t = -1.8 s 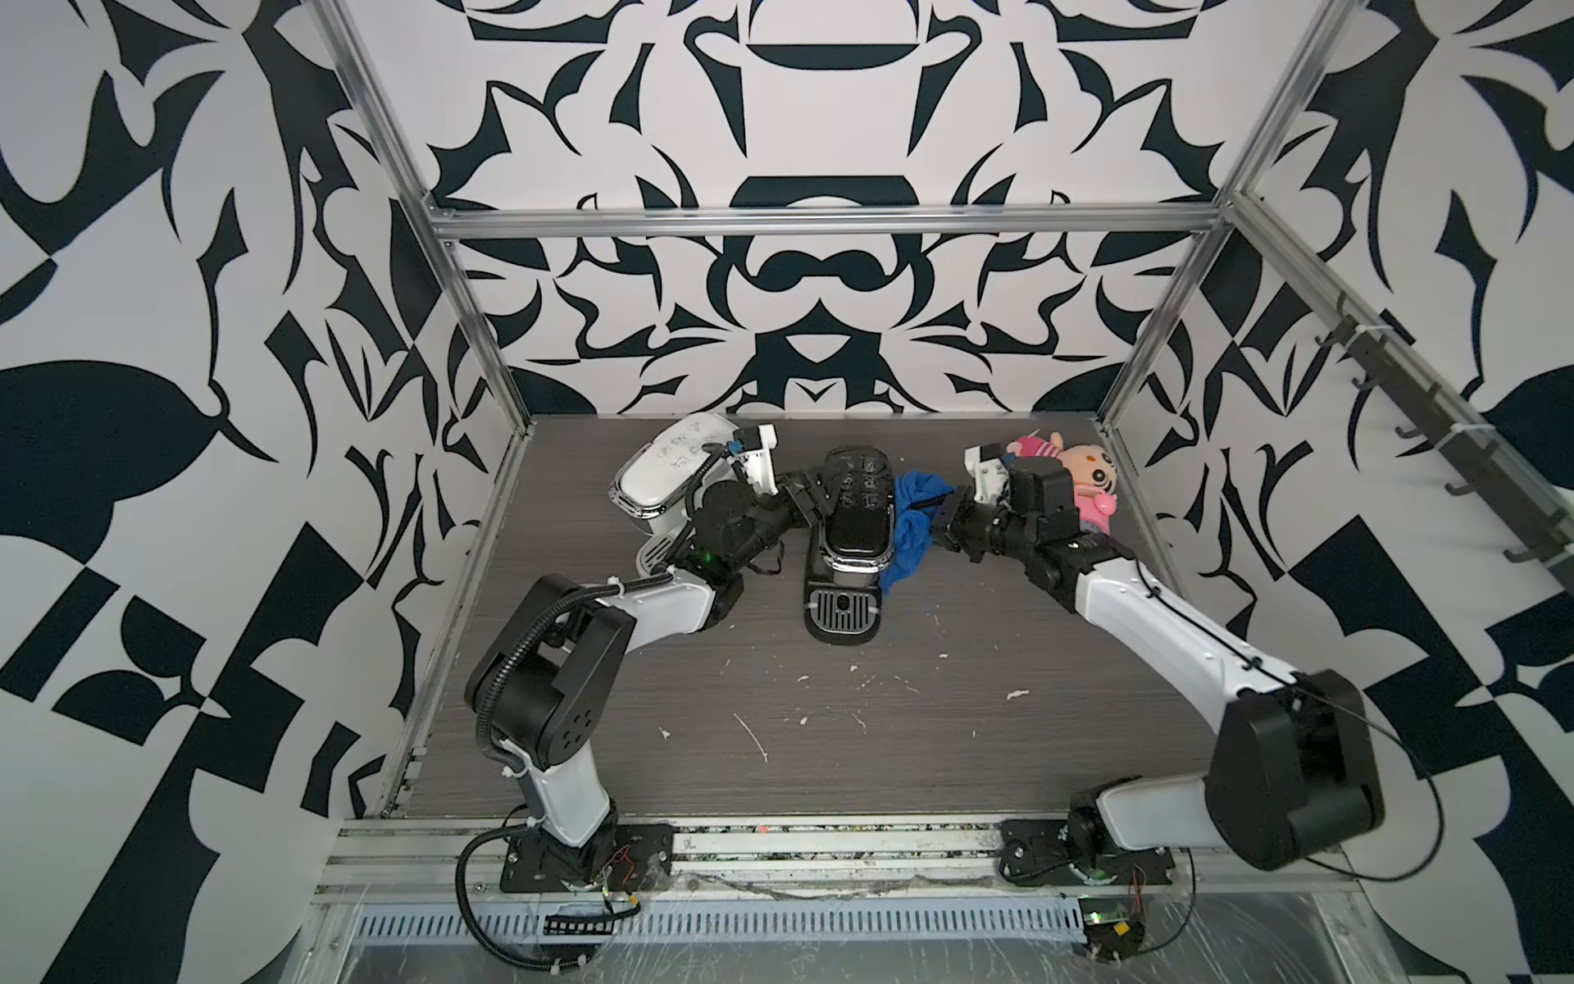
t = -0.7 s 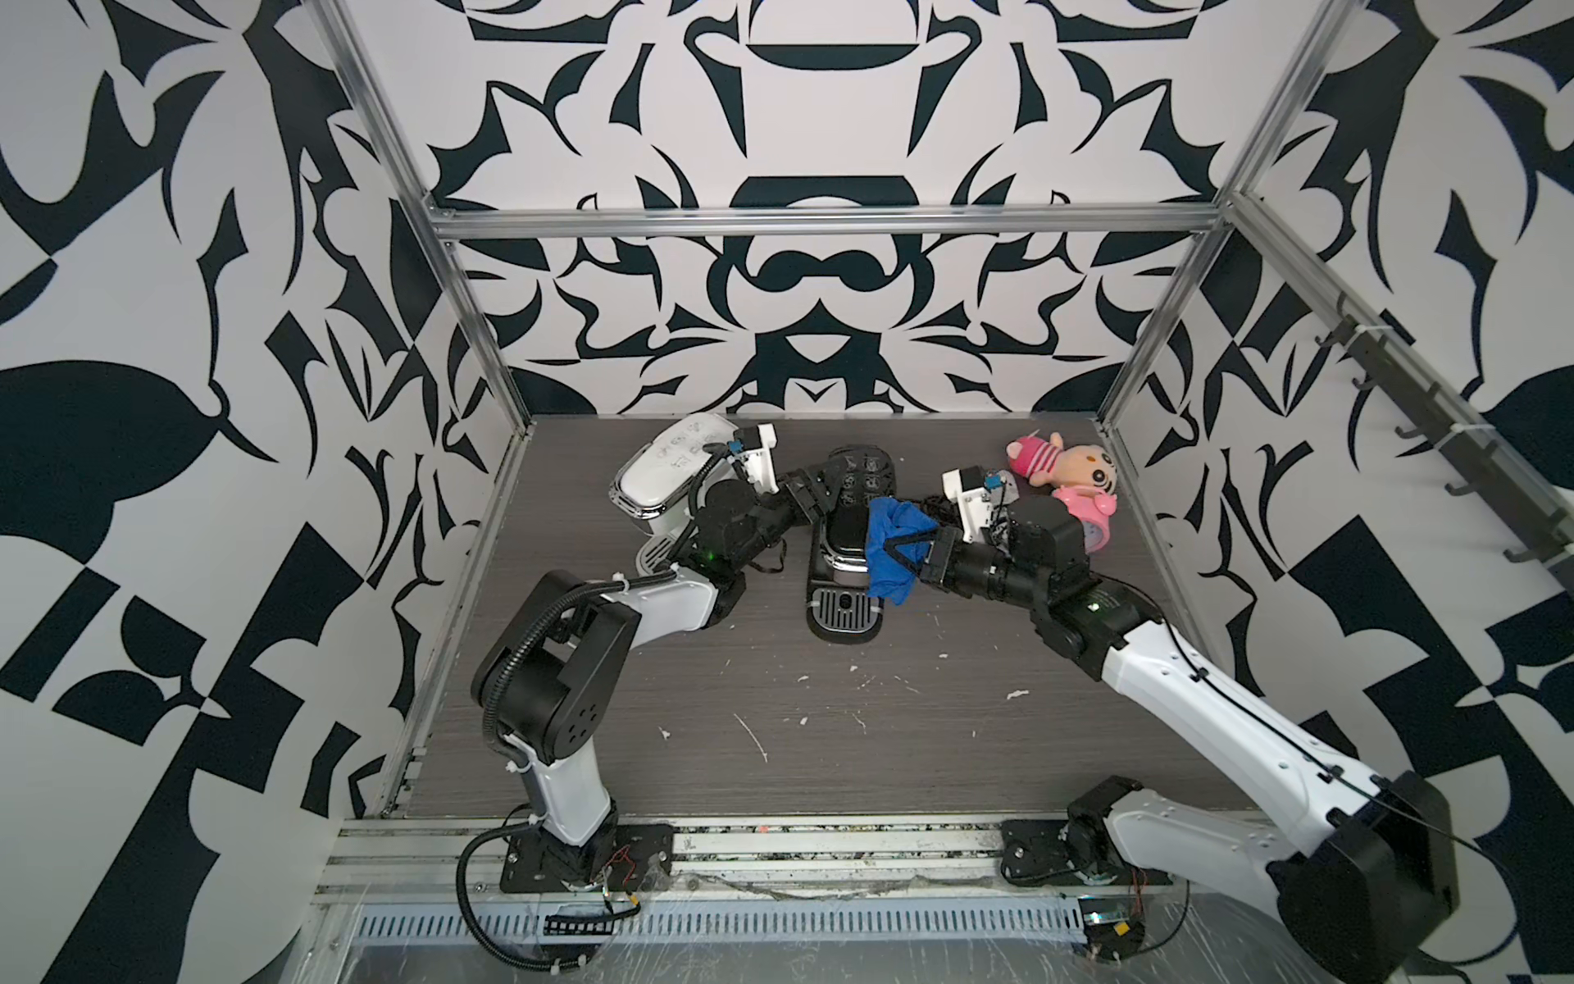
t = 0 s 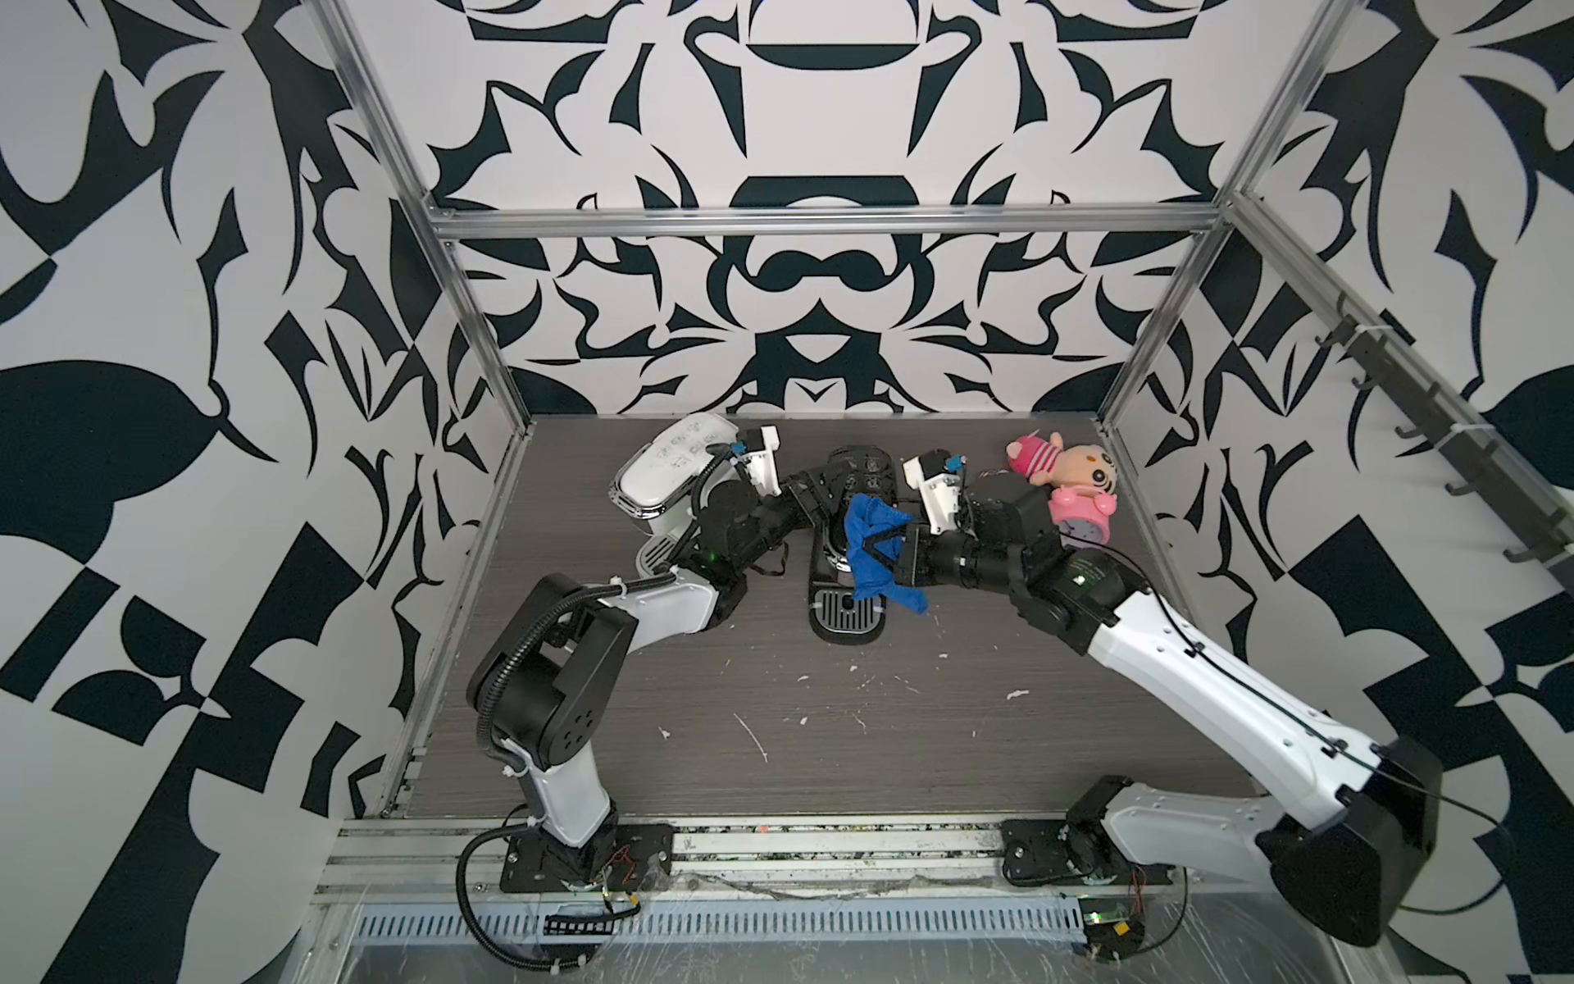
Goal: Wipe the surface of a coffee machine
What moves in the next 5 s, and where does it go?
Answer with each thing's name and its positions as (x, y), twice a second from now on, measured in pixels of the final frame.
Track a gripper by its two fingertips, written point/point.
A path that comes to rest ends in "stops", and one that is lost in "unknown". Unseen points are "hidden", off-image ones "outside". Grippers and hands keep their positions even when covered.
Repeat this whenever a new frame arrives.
blue cloth: (880, 551) (876, 490) (905, 472) (924, 427) (923, 434) (914, 462) (889, 471) (819, 477) (789, 486) (792, 526) (801, 481)
left gripper: (829, 499)/(821, 477) (826, 504)/(821, 482) (821, 507)/(817, 487) (842, 476)/(839, 458) (895, 462)/(893, 449) (909, 453)/(906, 443) (882, 454)/(879, 447) (815, 461)/(813, 454) (789, 472)/(786, 464) (801, 514)/(798, 506) (809, 461)/(806, 454)
right gripper: (863, 546)/(866, 539) (861, 475)/(863, 467) (900, 453)/(903, 445) (921, 422)/(925, 415) (919, 430)/(924, 422) (914, 450)/(919, 440) (898, 473)/(903, 462) (878, 501)/(881, 484) (866, 514)/(868, 494) stops

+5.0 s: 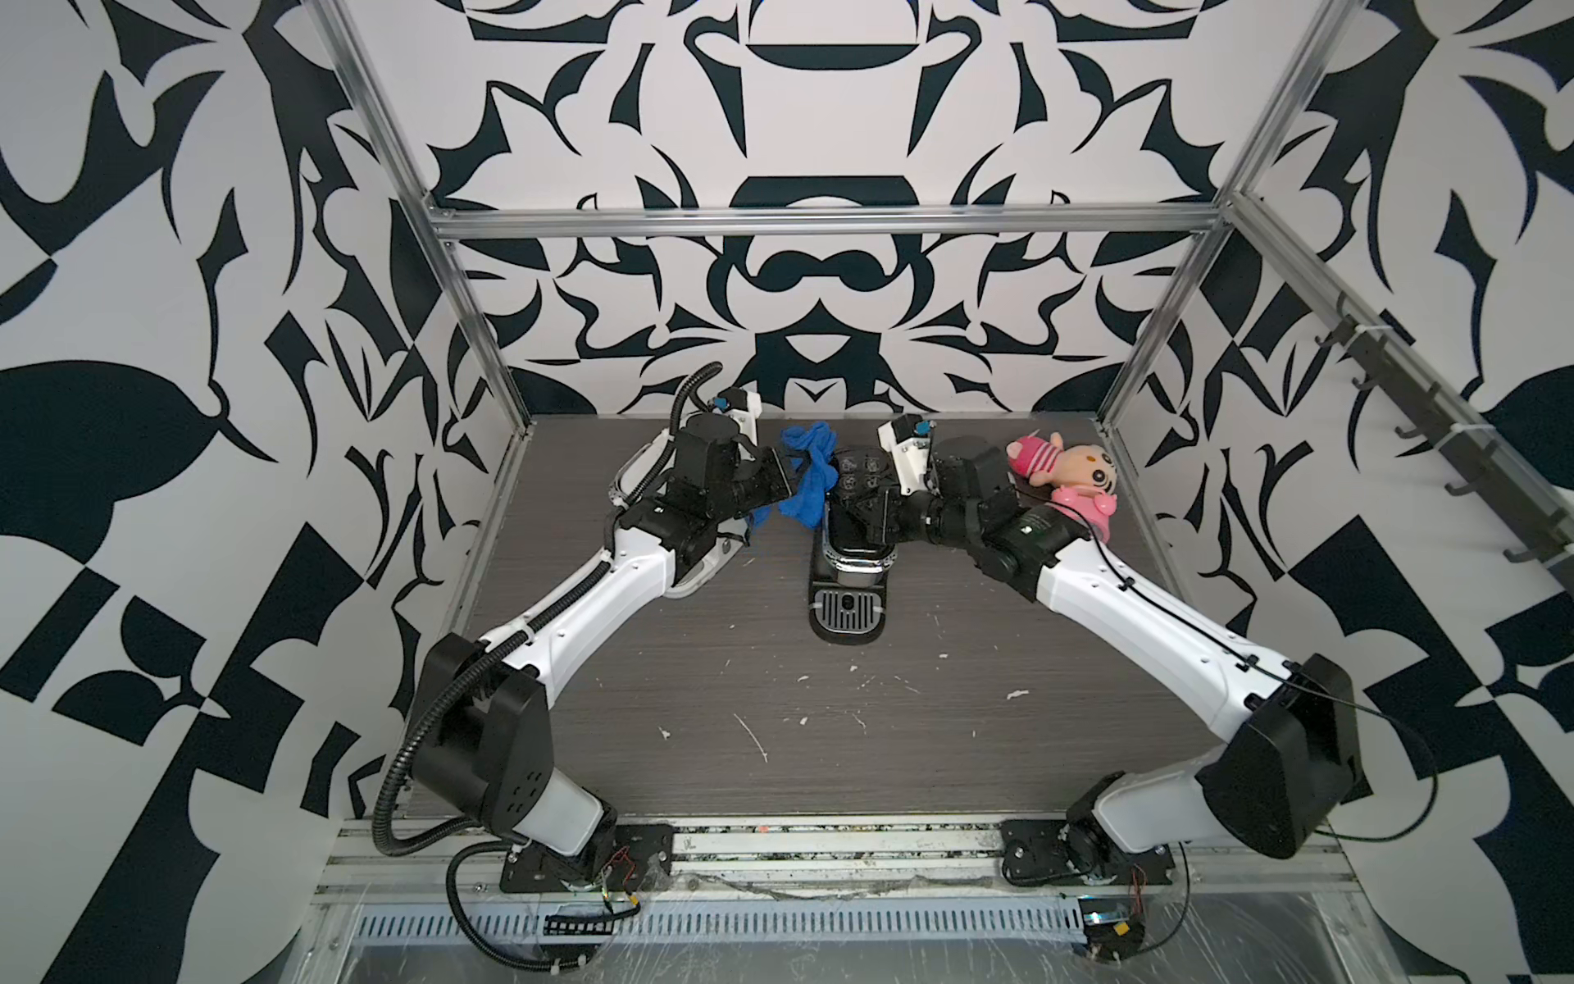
blue cloth: (802, 477) (800, 490) (798, 504) (796, 523) (794, 547) (794, 544) (794, 519) (794, 573) (800, 543) (810, 589) (812, 588)
left gripper: (809, 458)/(807, 450) (808, 473)/(806, 466) (807, 489)/(805, 482) (807, 511)/(804, 504) (807, 537)/(804, 530) (807, 534)/(804, 526) (804, 512)/(802, 504) (809, 556)/(807, 548) (812, 530)/(808, 523) (820, 573)/(815, 566) (821, 577)/(816, 570)

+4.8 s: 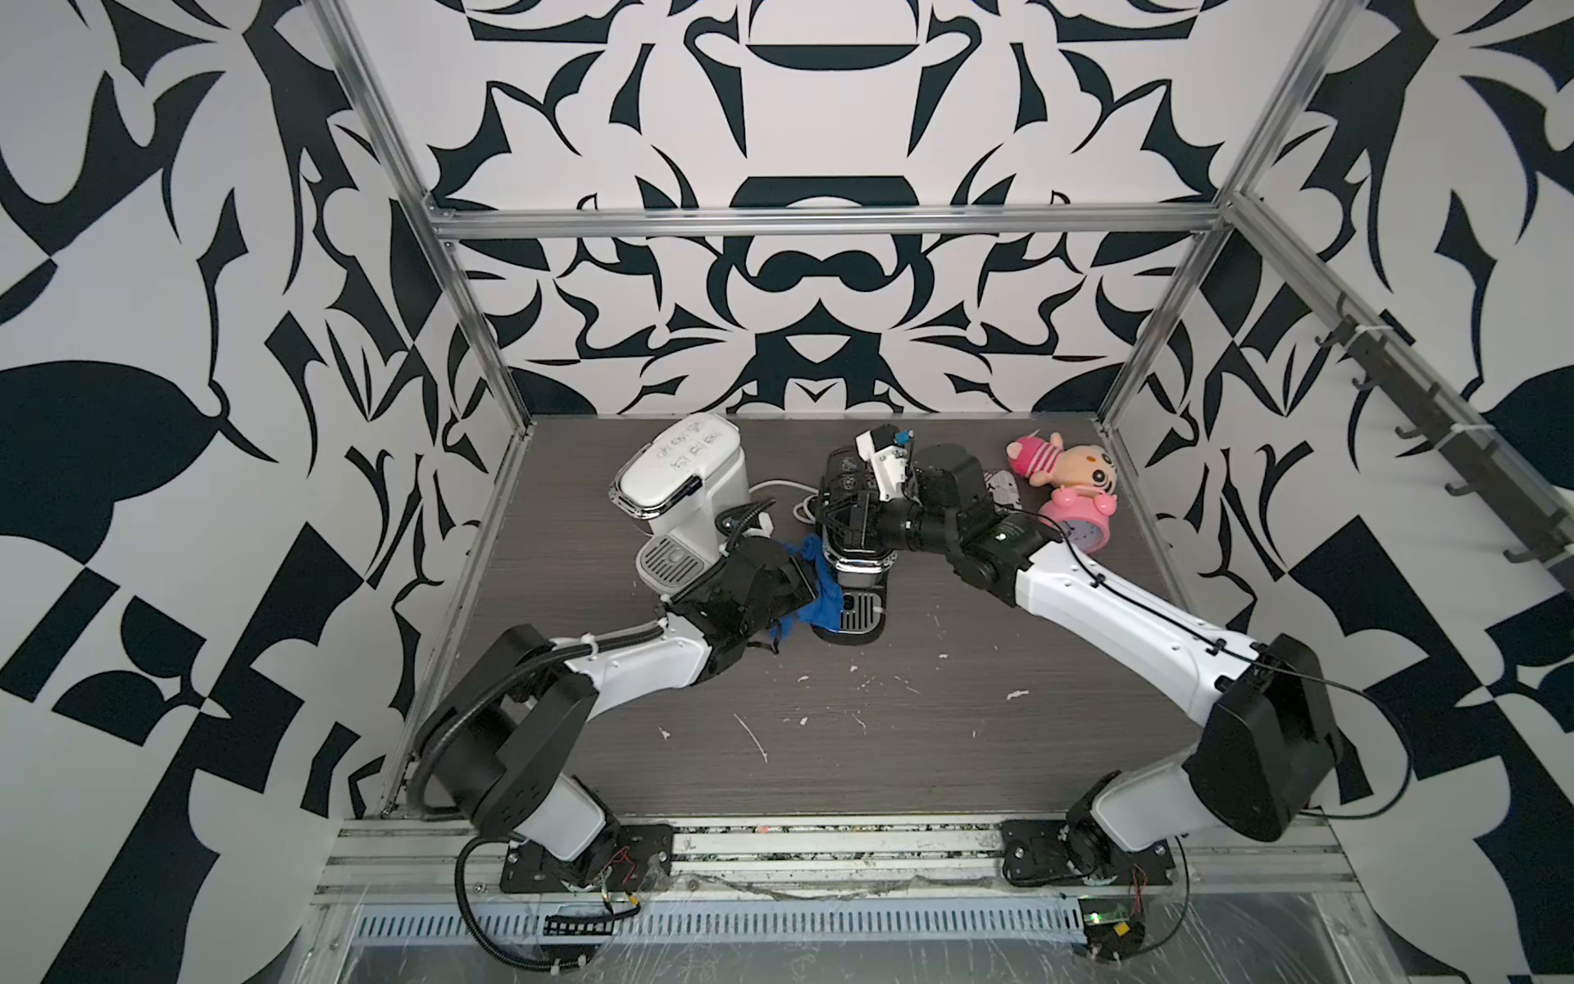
blue cloth: (812, 588) (813, 589) (813, 584) (807, 556) (812, 572) (813, 574) (818, 575) (831, 597) (824, 585) (817, 574) (811, 566)

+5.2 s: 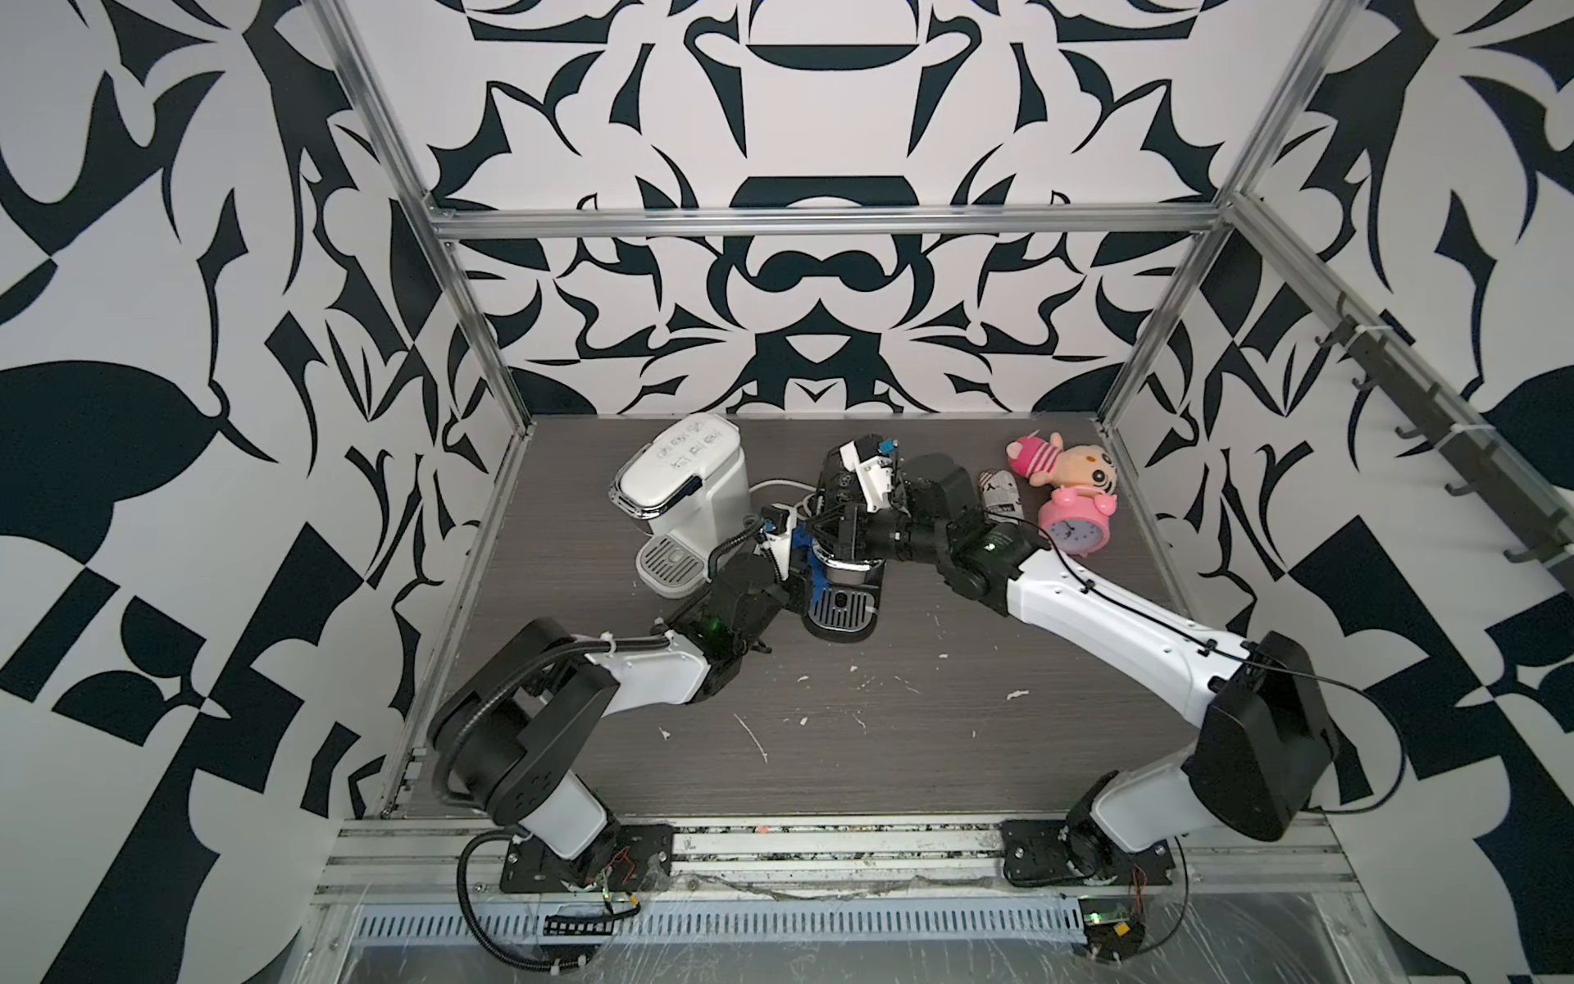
blue cloth: (809, 563) (814, 578) (777, 504) (811, 501) (850, 529) (850, 538) (859, 553) (874, 555) (884, 557) (910, 580) (949, 595)
left gripper: (814, 558)/(809, 551) (819, 573)/(814, 566) (777, 507)/(770, 499) (808, 515)/(802, 499) (837, 550)/(833, 528) (841, 550)/(838, 533) (846, 561)/(843, 537) (853, 566)/(850, 554) (858, 581)/(856, 569) (832, 545)/(833, 526) (831, 509)/(833, 482)
right gripper: (826, 531)/(829, 512) (821, 531)/(824, 512) (821, 534)/(824, 514) (840, 533)/(844, 516) (841, 537)/(843, 528) (848, 548)/(850, 541) (848, 554)/(851, 547) (862, 558)/(864, 550) (871, 555)/(873, 547) (893, 563)/(896, 555) (931, 575)/(936, 568)

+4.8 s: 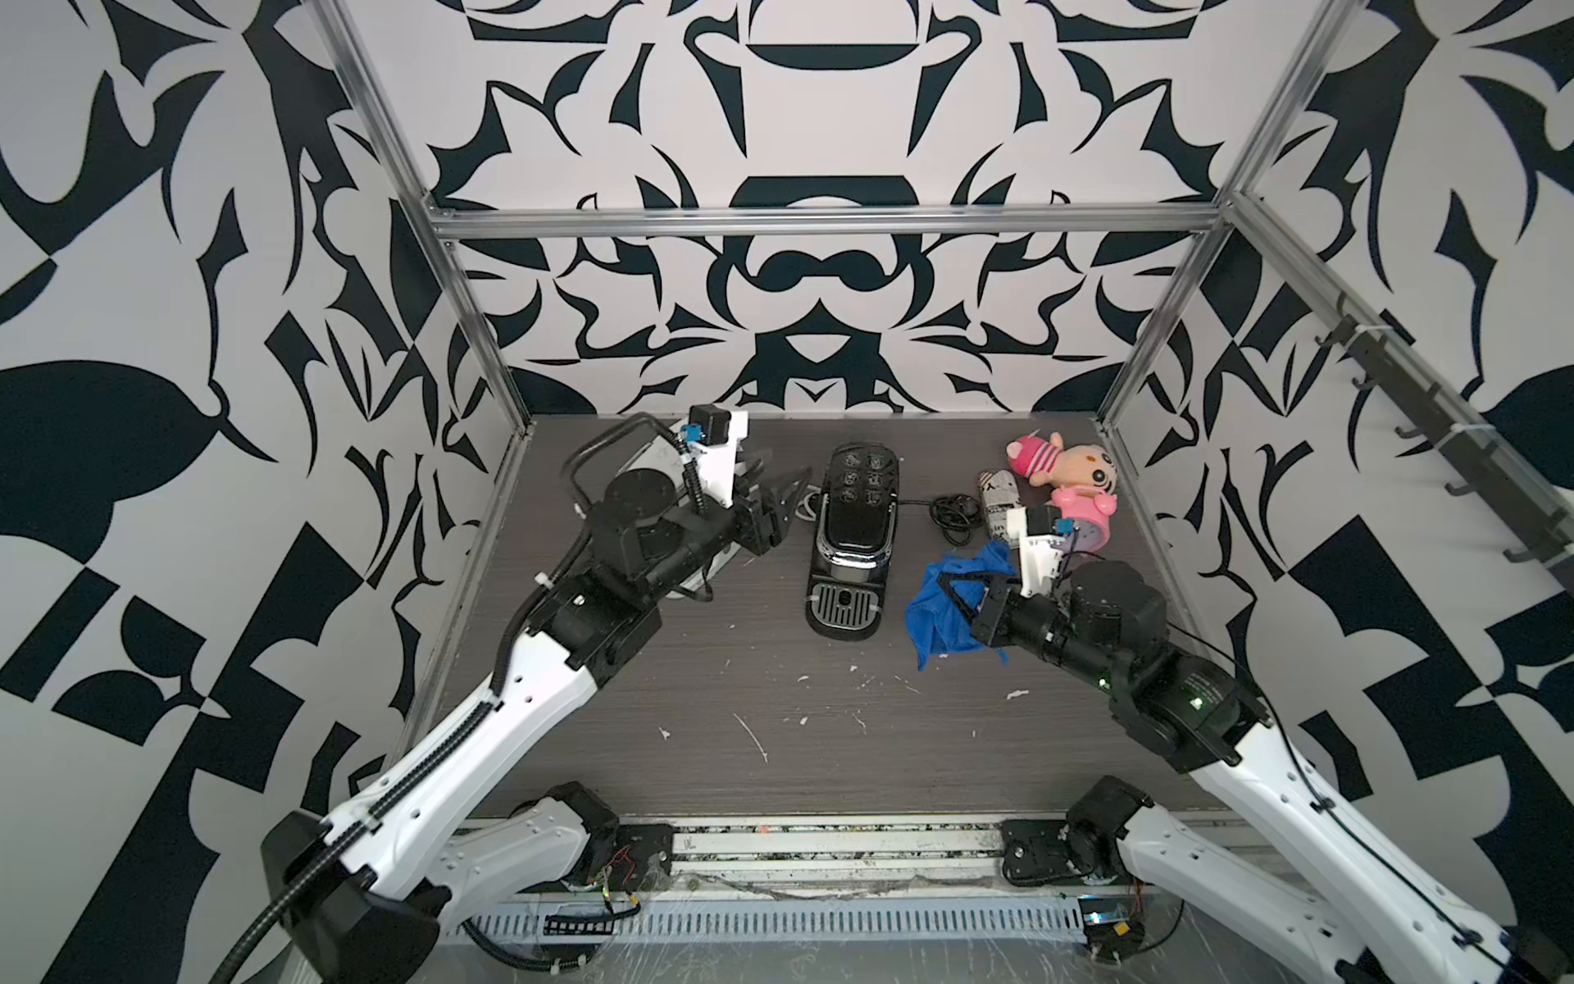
blue cloth: (954, 600) (940, 586) (930, 571) (923, 560) (917, 557) (917, 558) (947, 568) (931, 608) (897, 603) (868, 597) (851, 596)
left gripper: (807, 492)/(809, 470) (868, 534)/(868, 499) (906, 564)/(904, 534) (901, 570)/(899, 560) (889, 566)/(889, 558) (882, 558)/(882, 551) (873, 534)/(871, 523) (849, 476)/(847, 461) (841, 467)/(837, 452) (836, 473)/(831, 459) (834, 477)/(829, 462)
right gripper: (937, 581)/(942, 573) (922, 567)/(927, 559) (908, 552)/(913, 544) (903, 542)/(908, 535) (903, 547)/(908, 540) (905, 554)/(909, 547) (939, 562)/(943, 554) (925, 593)/(928, 585) (896, 584)/(900, 577) (875, 581)/(880, 574) (864, 583)/(868, 576)

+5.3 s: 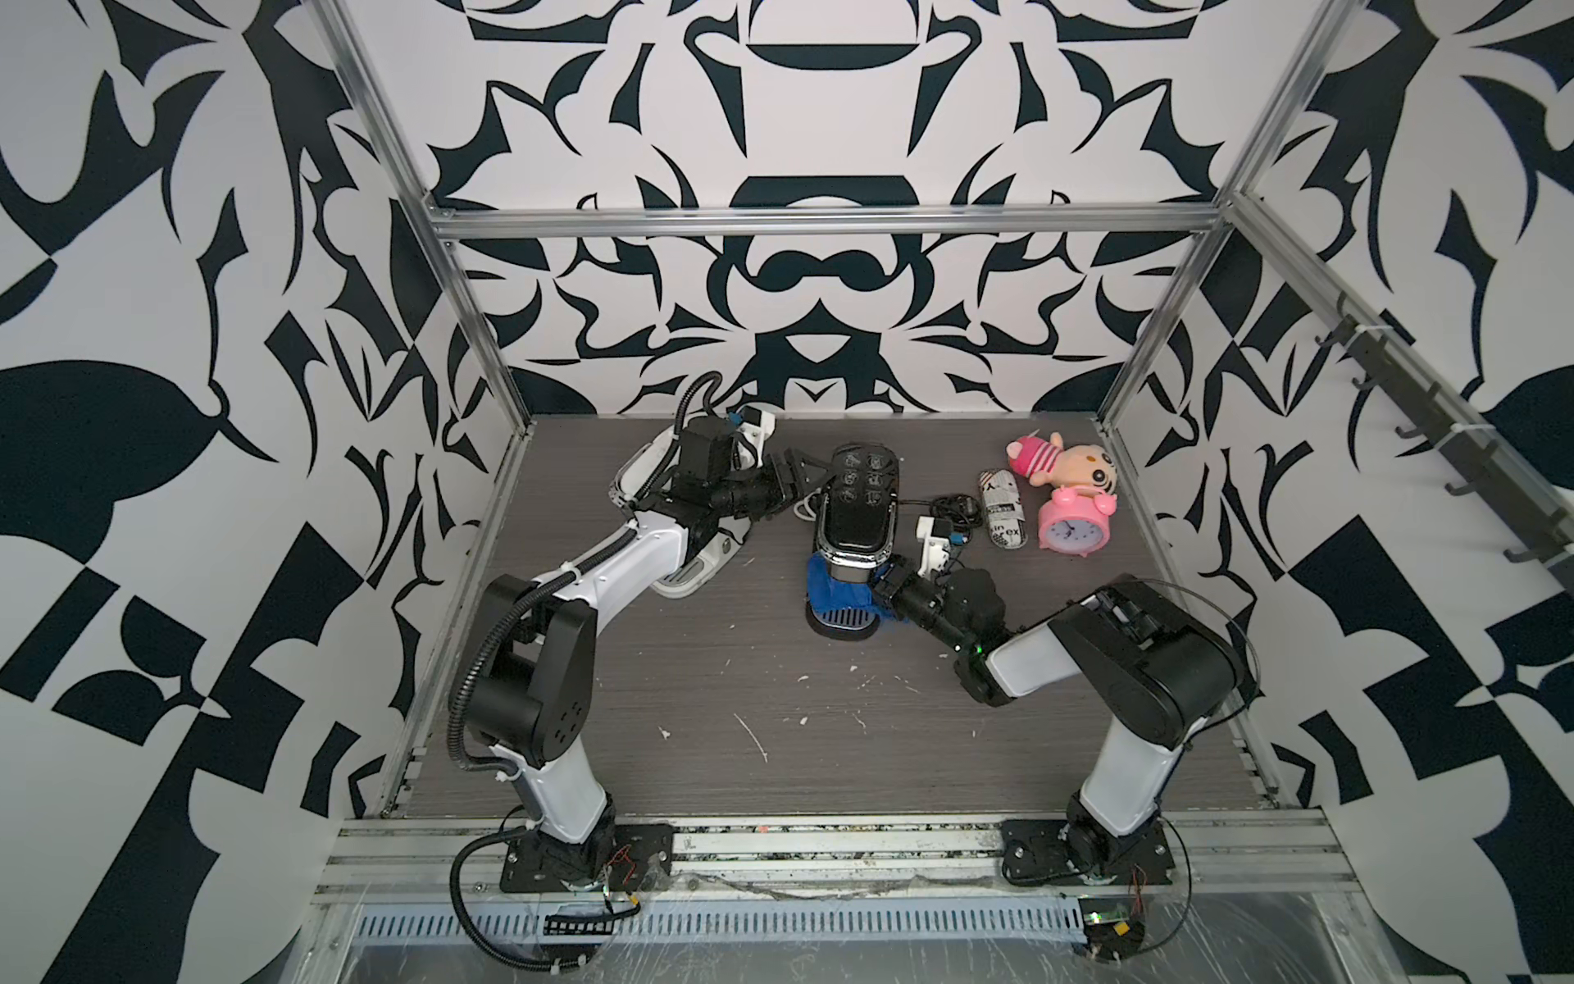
blue cloth: (846, 588) (849, 600) (834, 599) (834, 602) (826, 605) (876, 599) (935, 561) (927, 524) (892, 544) (880, 553) (859, 532)
left gripper: (834, 477)/(829, 462) (834, 477)/(829, 462) (834, 477)/(829, 462) (834, 477)/(829, 462) (832, 477)/(827, 462) (830, 478)/(825, 463) (812, 473)/(808, 456) (812, 494)/(804, 462) (879, 567)/(863, 520) (884, 537)/(881, 527) (849, 529)/(847, 521)
right gripper: (858, 576)/(863, 568) (863, 588)/(868, 581) (849, 588)/(853, 580) (849, 592)/(853, 584) (839, 600)/(844, 593) (888, 590)/(893, 582) (937, 548)/(942, 540) (923, 518)/(927, 510) (883, 549)/(887, 539) (867, 556)/(871, 548) (874, 539)/(884, 527)

